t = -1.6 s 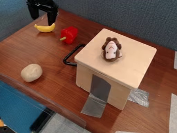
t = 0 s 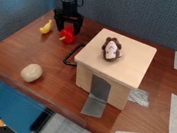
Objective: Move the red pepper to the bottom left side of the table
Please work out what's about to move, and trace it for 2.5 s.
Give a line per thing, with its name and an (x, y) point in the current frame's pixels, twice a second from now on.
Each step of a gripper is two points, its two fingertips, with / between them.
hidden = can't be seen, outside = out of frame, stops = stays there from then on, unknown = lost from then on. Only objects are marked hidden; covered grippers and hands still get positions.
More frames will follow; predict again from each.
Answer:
red bell pepper: (69, 35) (65, 34) (44, 36) (24, 44) (14, 52) (7, 59)
black robot gripper: (61, 31)/(76, 35) (58, 32)/(72, 36) (36, 33)/(51, 38) (16, 41)/(30, 46) (7, 49)/(20, 54) (0, 56)/(11, 61)

